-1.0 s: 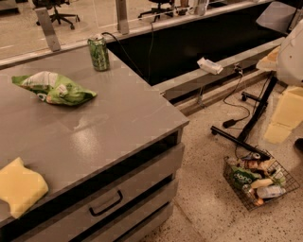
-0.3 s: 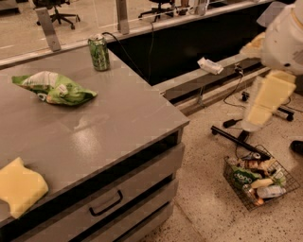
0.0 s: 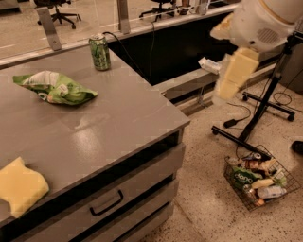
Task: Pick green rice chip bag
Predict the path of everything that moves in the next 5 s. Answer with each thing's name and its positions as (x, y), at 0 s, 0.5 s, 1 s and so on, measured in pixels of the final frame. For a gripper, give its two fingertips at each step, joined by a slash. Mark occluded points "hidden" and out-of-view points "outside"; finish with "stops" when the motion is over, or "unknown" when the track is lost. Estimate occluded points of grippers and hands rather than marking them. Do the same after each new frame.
green rice chip bag: (55, 88) (55, 88) (55, 88) (55, 88) (55, 88) (55, 88) (54, 88) (52, 87) (50, 86) (53, 78) (51, 69)
robot gripper: (218, 103)/(211, 34) (165, 80)/(159, 15) (113, 74)/(113, 14) (84, 87)/(89, 29) (80, 90)/(86, 35) (72, 98)/(74, 51) (65, 105)/(68, 62) (60, 110)/(63, 71) (56, 110)/(61, 76) (56, 98)/(60, 78) (54, 88)/(58, 74)

